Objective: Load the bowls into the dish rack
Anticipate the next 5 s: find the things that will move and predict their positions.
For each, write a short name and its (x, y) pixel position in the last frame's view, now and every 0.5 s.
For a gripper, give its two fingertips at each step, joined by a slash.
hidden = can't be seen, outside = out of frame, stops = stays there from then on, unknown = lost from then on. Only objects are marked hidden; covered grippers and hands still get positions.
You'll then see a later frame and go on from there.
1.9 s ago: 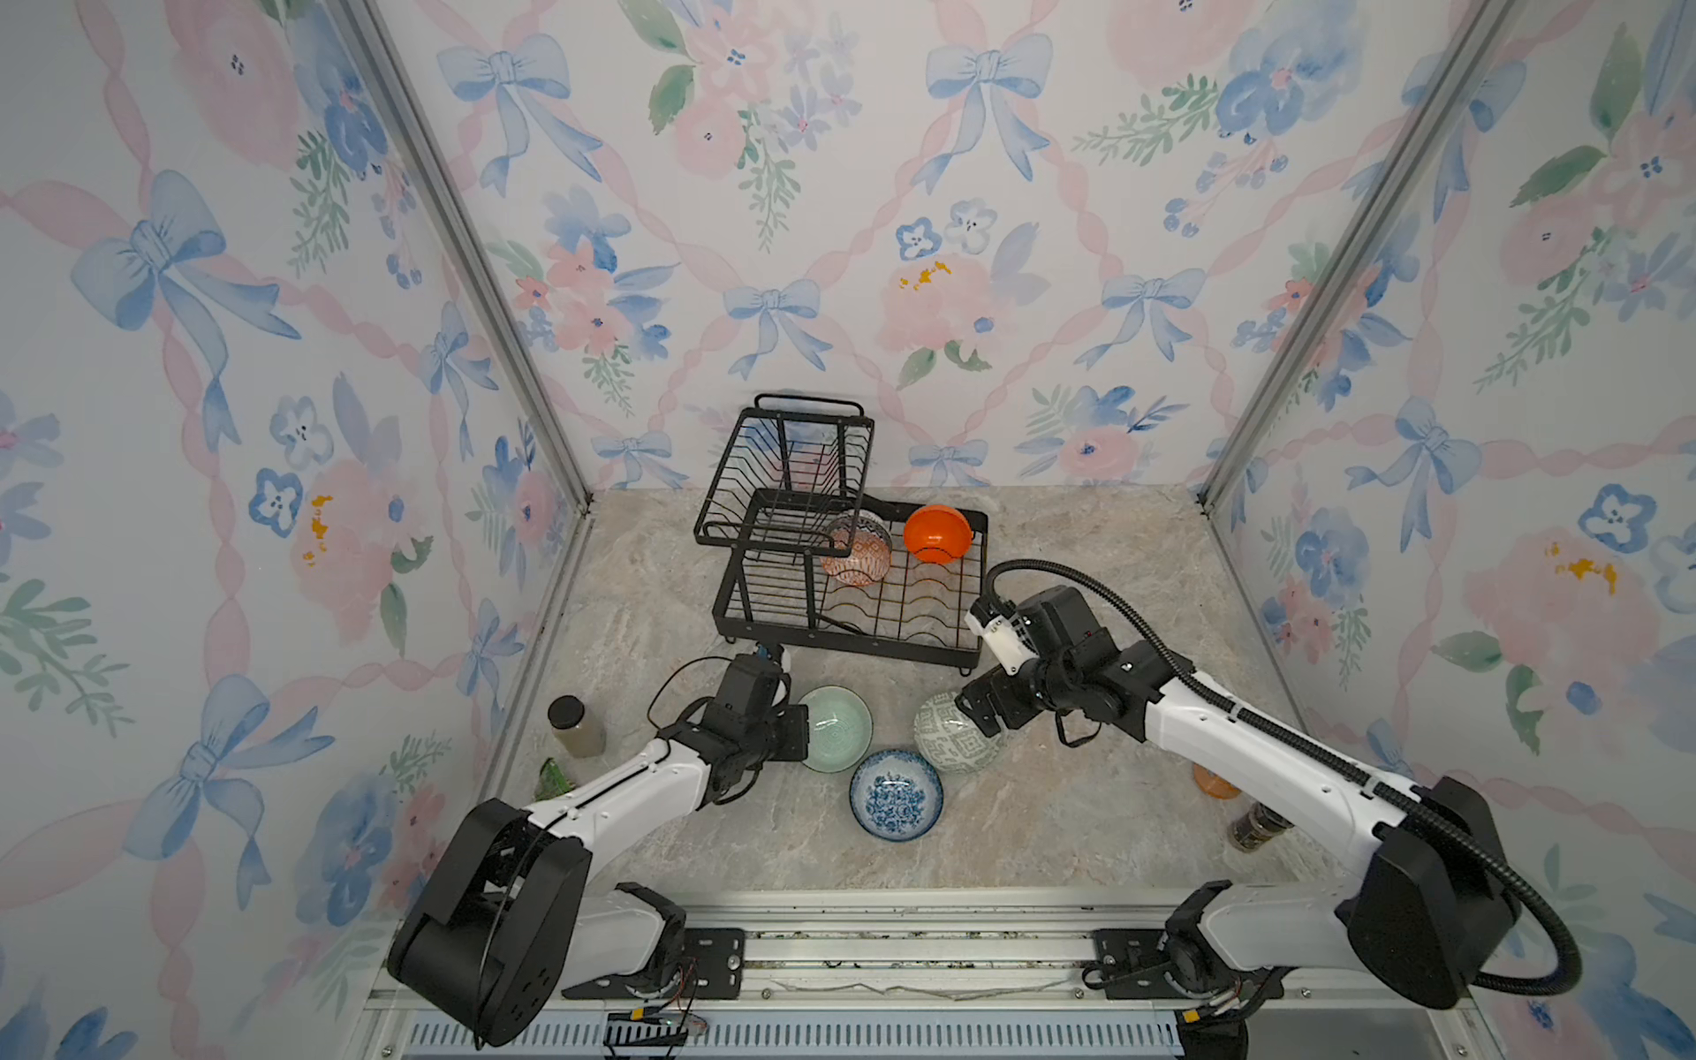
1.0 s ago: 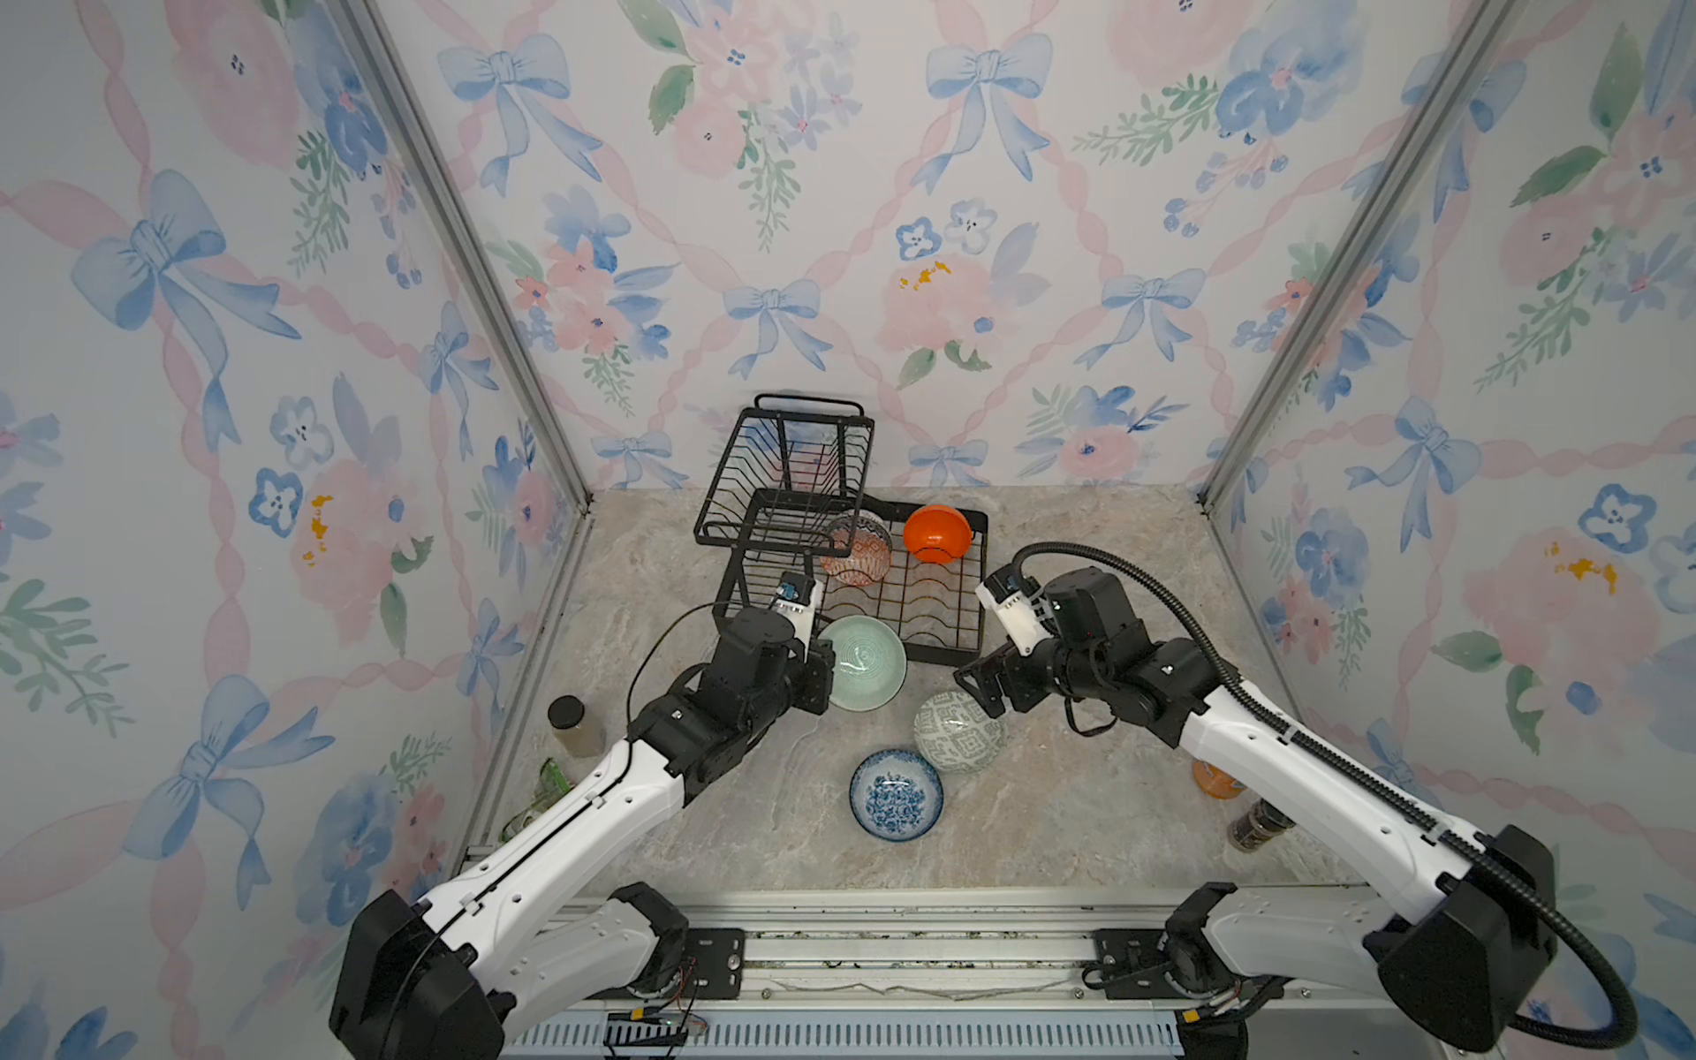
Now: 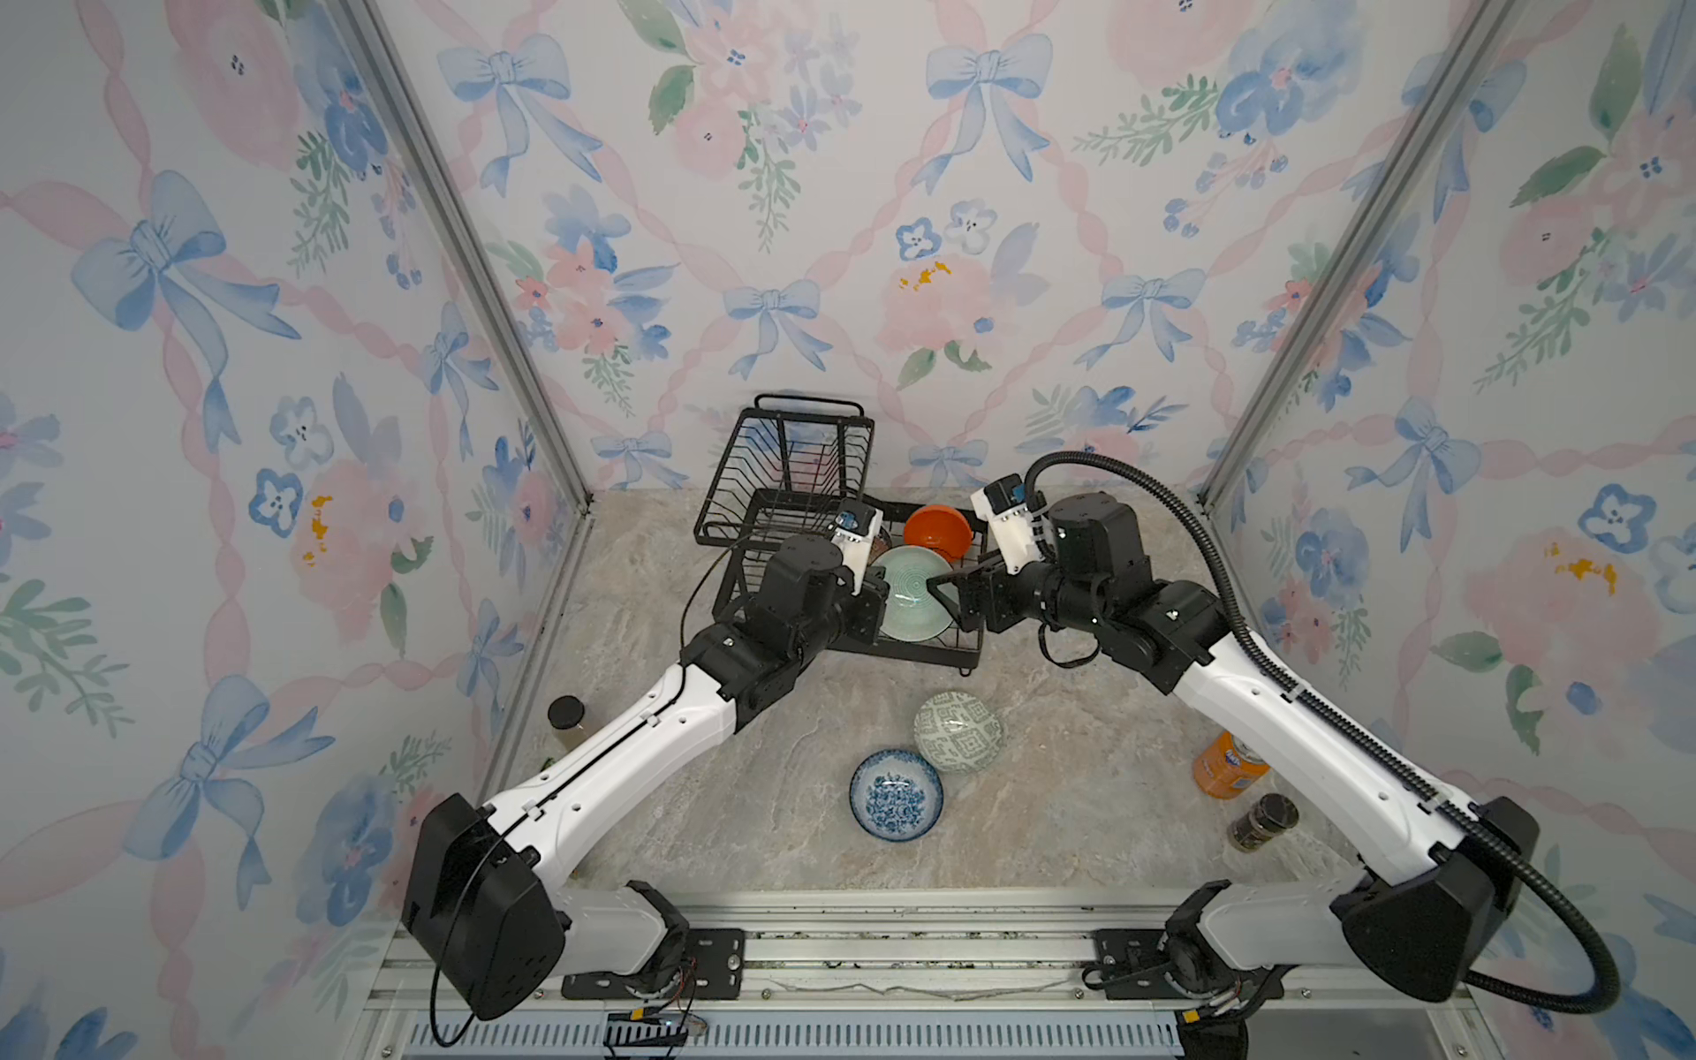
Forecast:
mint green bowl: (912, 594) (922, 587) (931, 583) (938, 588) (937, 585) (935, 577) stops
left gripper: (888, 599)/(872, 609) (899, 592)/(884, 603) (907, 587)/(893, 600) (927, 575)/(904, 618) (909, 582)/(884, 632) (879, 595)/(857, 641) (849, 607)/(830, 650) stops
right gripper: (928, 583)/(959, 625) (935, 574)/(962, 615) (949, 574)/(969, 606) (961, 579)/(975, 603) (953, 578)/(967, 599) (941, 576)/(956, 593) (930, 573)/(946, 587) stops

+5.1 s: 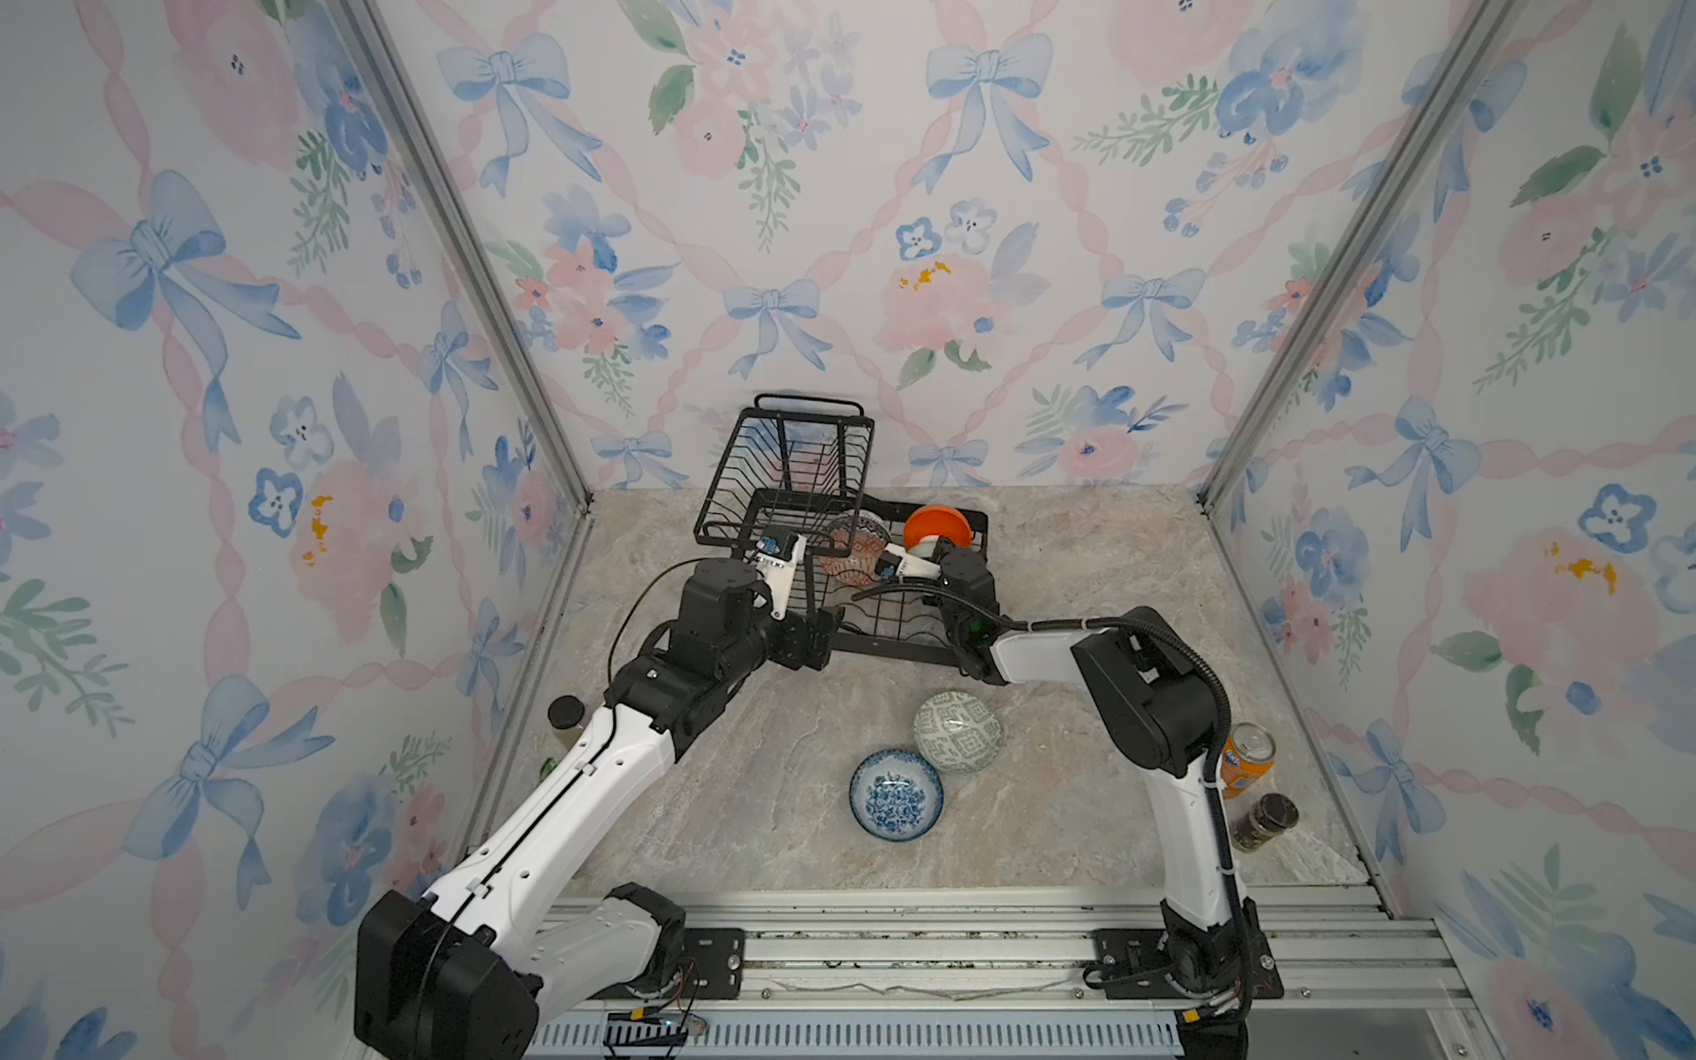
left gripper: (843, 609)/(824, 652) (844, 609)/(824, 654) (845, 611)/(825, 656) (845, 612)/(827, 657) (844, 624)/(827, 669) (852, 652)/(833, 701) (860, 712)/(839, 761) (865, 762)/(846, 808) (877, 778)/(859, 823) (875, 781)/(858, 817) (870, 782)/(854, 809)
right gripper: (925, 575)/(946, 588) (925, 572)/(944, 588) (925, 569)/(943, 588) (929, 567)/(947, 593) (951, 581)/(968, 617) (978, 637)/(1004, 679) (980, 688)/(1016, 724) (976, 701)/(1013, 734) stops

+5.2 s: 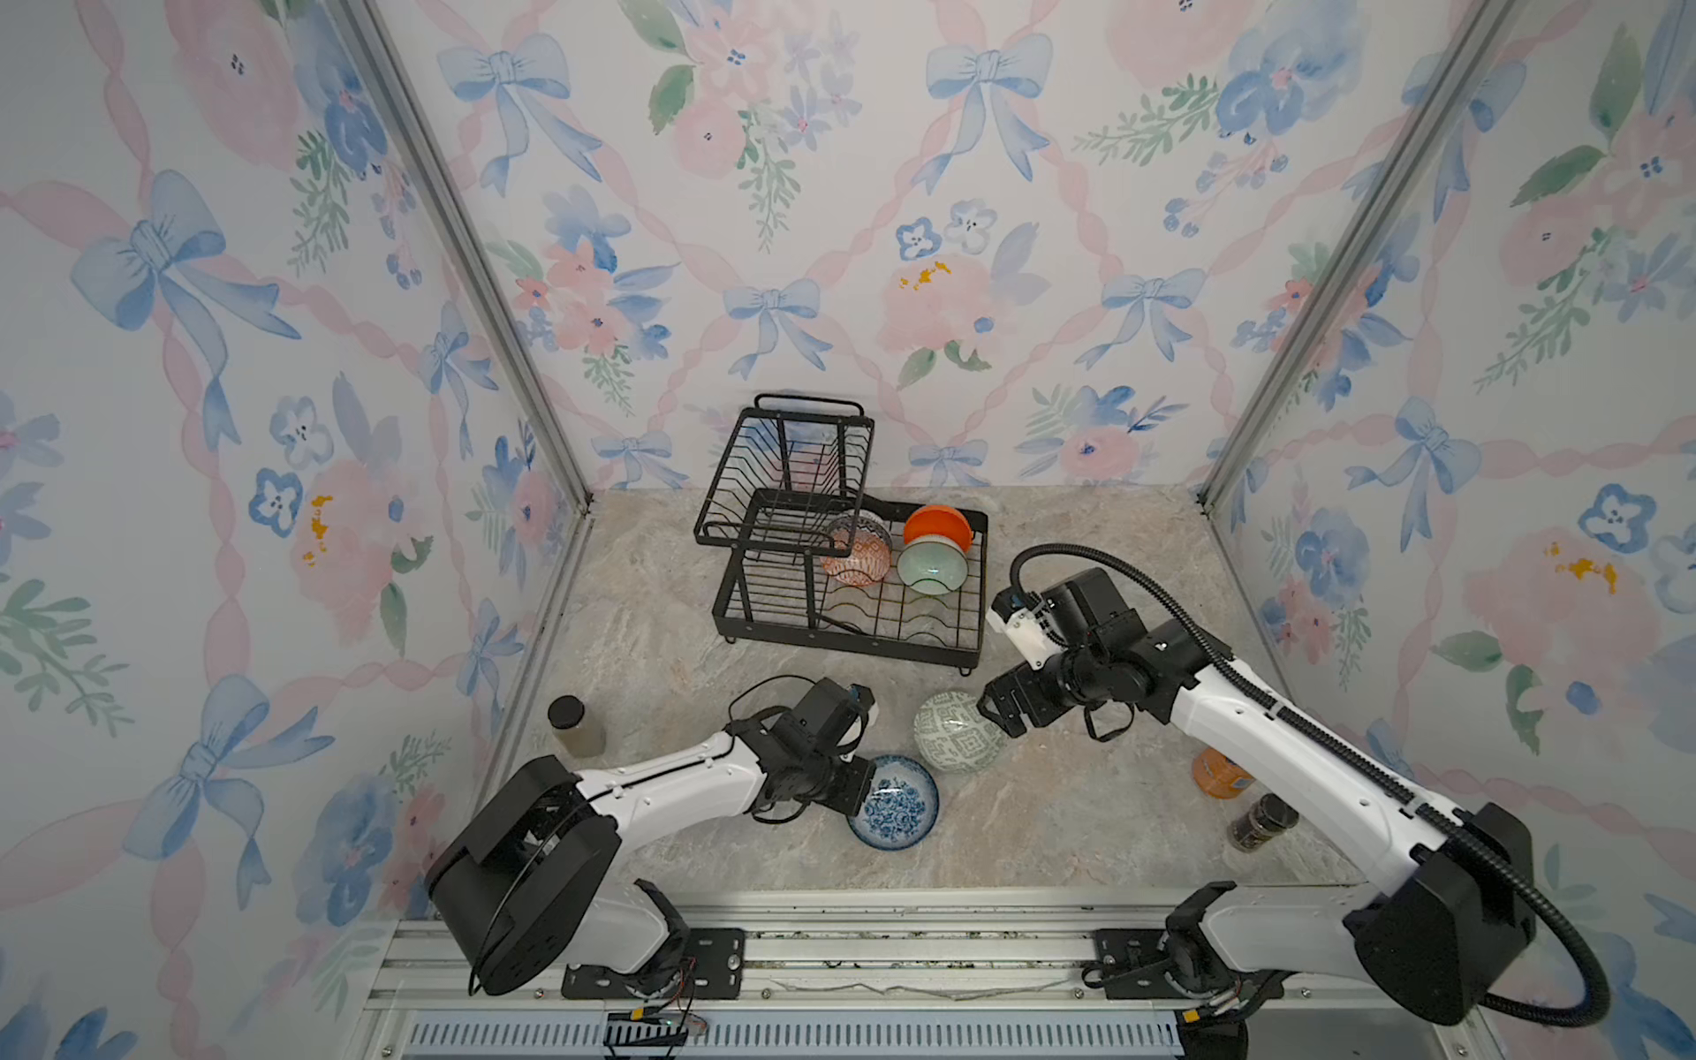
blue floral bowl: (893, 800) (890, 800) (888, 771) (883, 676) (890, 607) (904, 565) (926, 554) (936, 549) (942, 553) (931, 567) (921, 574)
left gripper: (869, 782)/(853, 806) (869, 784)/(851, 803) (864, 761)/(845, 779) (862, 672)/(843, 686) (872, 611)/(855, 624) (889, 573)/(873, 586) (910, 561)/(894, 575) (919, 559)/(903, 572) (922, 561)/(906, 581) (905, 555)/(885, 606) (867, 562)/(848, 621)
right gripper: (978, 705)/(1015, 737) (978, 705)/(1015, 737) (978, 705)/(1015, 737) (978, 674)/(1015, 710) (961, 606)/(1000, 652) (947, 556)/(986, 607) (944, 548)/(979, 594) (952, 544)/(980, 587) (967, 547)/(985, 575) (957, 557)/(973, 581) (948, 559)/(964, 583)

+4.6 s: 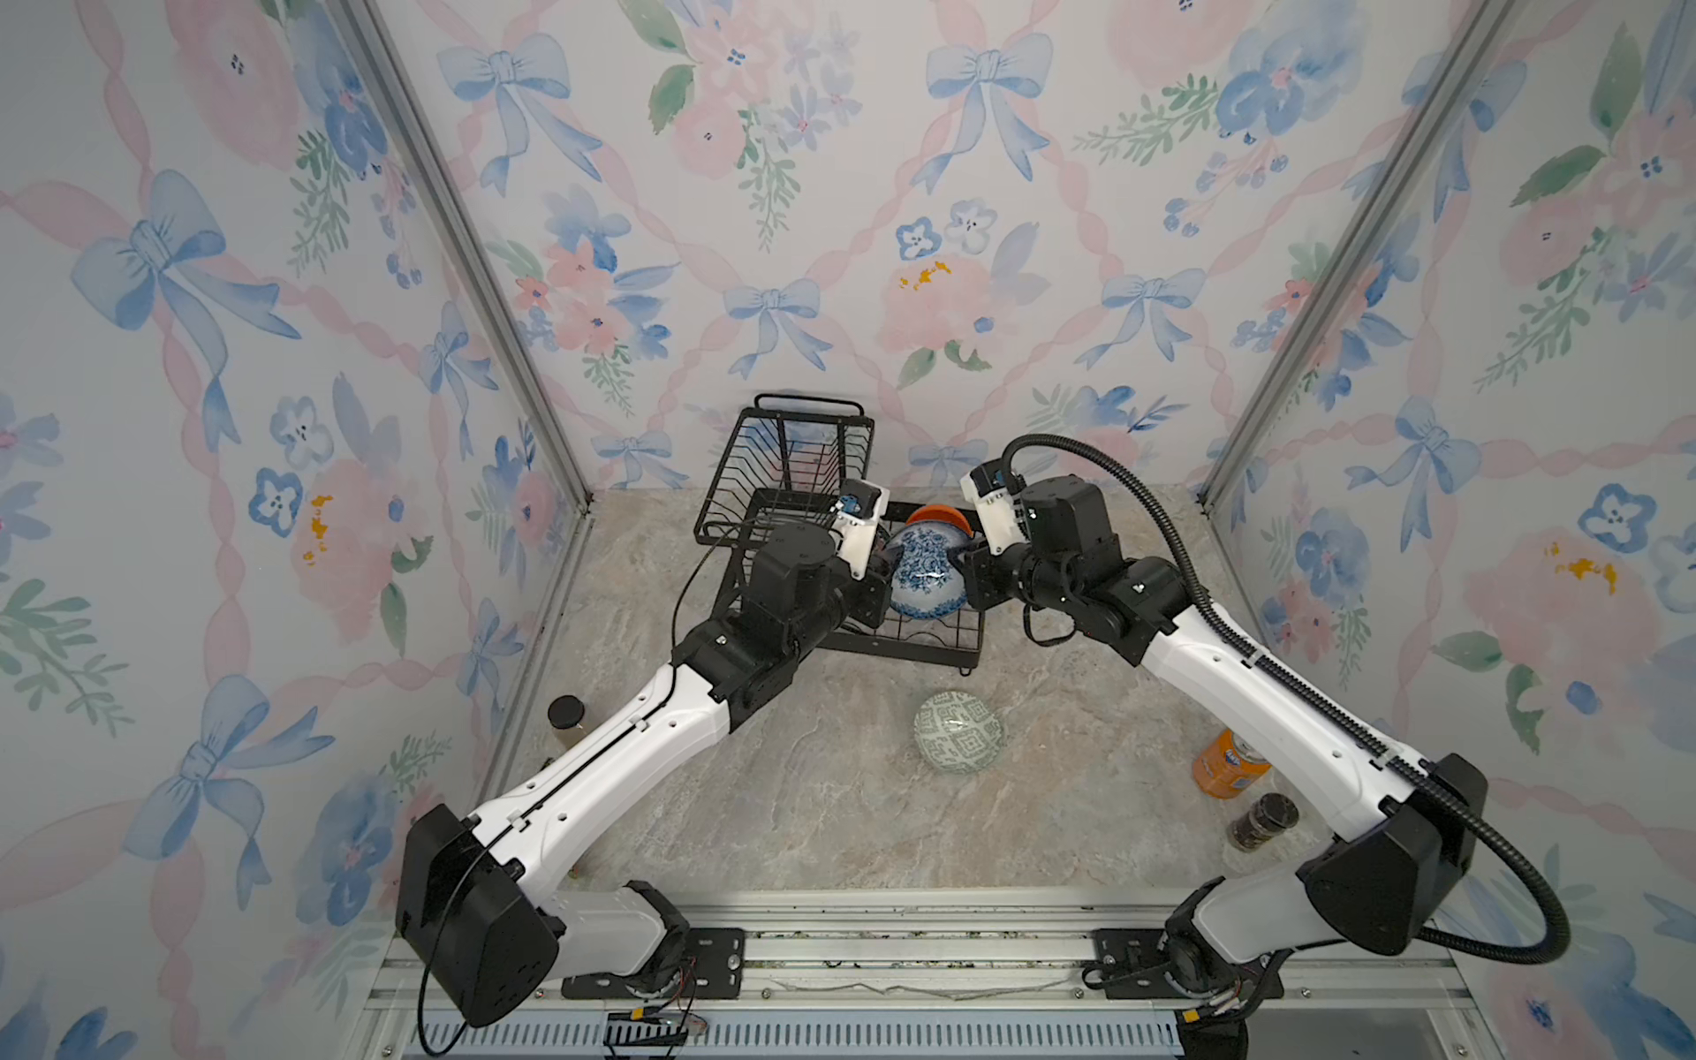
blue floral bowl: (928, 570) (920, 575) (905, 582) (889, 604) (874, 607) (863, 607) (856, 607) stops
left gripper: (901, 554)/(880, 612) (859, 564)/(840, 623) (808, 594)/(795, 647) stops
right gripper: (954, 559)/(970, 583) (946, 559)/(962, 583) (929, 577)/(945, 598) (908, 607)/(924, 623) (892, 609)/(908, 625) (882, 607)/(898, 623) (872, 607)/(887, 623) (866, 607)/(882, 623) stops

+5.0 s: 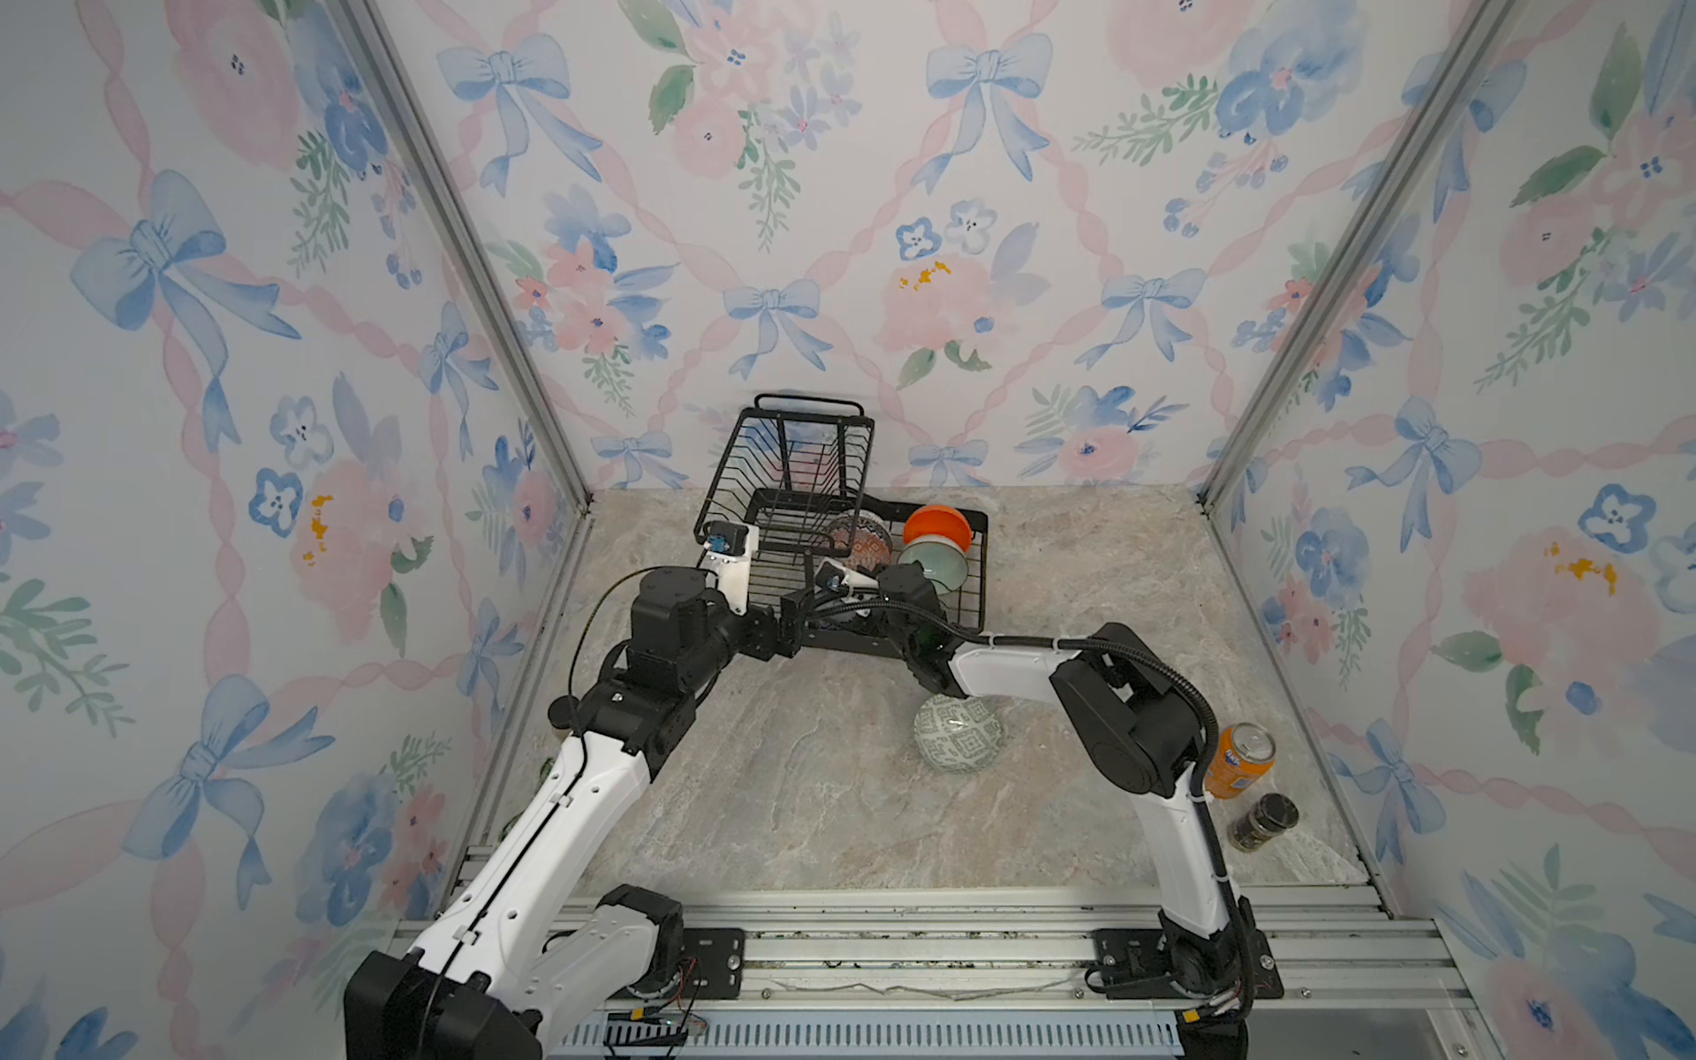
right gripper: (856, 607)/(872, 623) (859, 609)/(874, 625) (866, 609)/(882, 625) (873, 609)/(889, 625) (876, 609)/(892, 625) (879, 610)/(894, 627) (885, 612)/(898, 631) (887, 614)/(900, 633) (887, 613)/(903, 636) (903, 610)/(920, 637) (929, 612)/(947, 645)

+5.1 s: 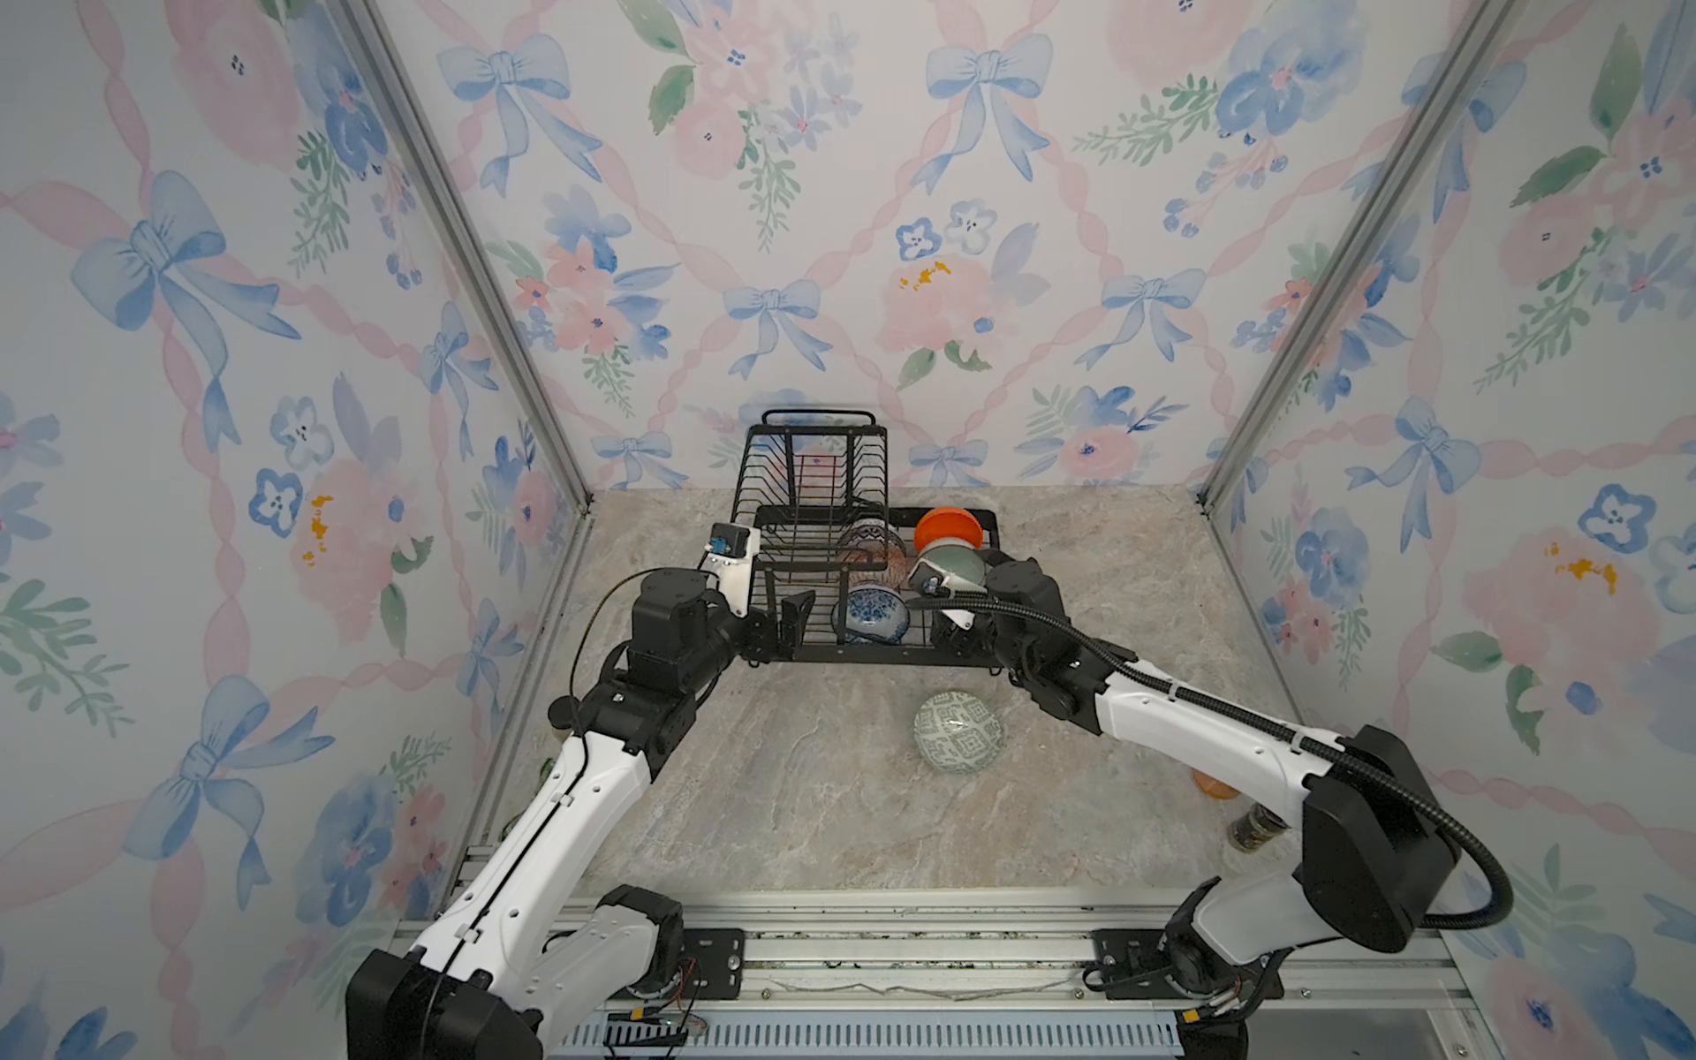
green and white patterned bowl: (957, 729) (957, 729) (957, 729) (957, 729) (957, 729) (957, 729) (957, 731) (958, 743) (949, 740) (935, 707) (925, 678)
left gripper: (814, 594)/(795, 649) (838, 628)/(823, 680) (876, 668)/(857, 718) (920, 707)/(896, 752) (943, 726)/(920, 765) (946, 726)/(925, 762) (947, 724)/(926, 757) (936, 729)/(919, 753) (931, 724)/(912, 745) (916, 695)/(898, 714) (906, 670)/(888, 689)
right gripper: (936, 612)/(954, 647) (1009, 605)/(1028, 647) (1040, 606)/(1061, 649) (1039, 610)/(1061, 651) stops

